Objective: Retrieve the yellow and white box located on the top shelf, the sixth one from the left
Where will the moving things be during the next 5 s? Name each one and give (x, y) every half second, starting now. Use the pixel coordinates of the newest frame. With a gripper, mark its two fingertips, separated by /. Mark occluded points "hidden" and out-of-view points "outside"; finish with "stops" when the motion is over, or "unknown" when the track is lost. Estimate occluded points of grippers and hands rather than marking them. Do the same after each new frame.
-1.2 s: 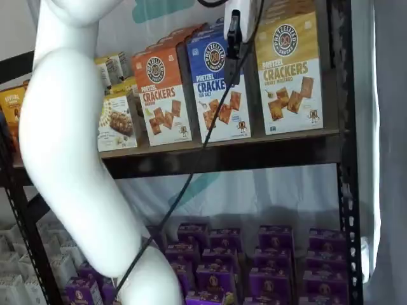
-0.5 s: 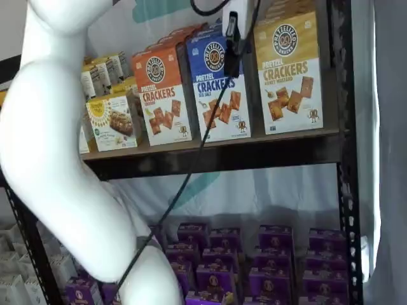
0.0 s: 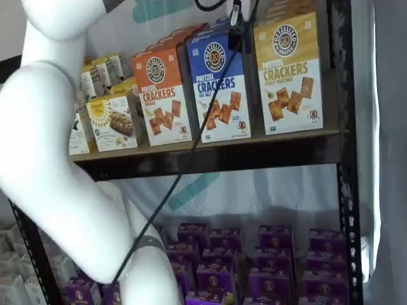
gripper: (235, 49)/(245, 15) (253, 37)/(259, 2) (259, 37)/(265, 5) (263, 38)/(268, 10) (266, 43)/(270, 16) (267, 45)/(271, 18) (269, 47)/(272, 24) (273, 49)/(275, 28) (273, 50)/(275, 31) (273, 49)/(274, 33) (273, 46)/(275, 32)

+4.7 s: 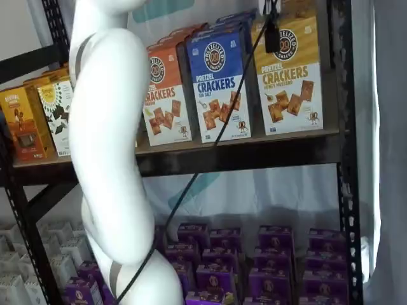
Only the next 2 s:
yellow and white pretzel crackers box: (289, 76) (288, 73) (284, 73) (276, 80) (261, 93)
gripper: (273, 48)/(274, 33) (273, 44)/(275, 30) (270, 41)/(272, 27) (259, 48)/(262, 33) (238, 66)/(243, 52)

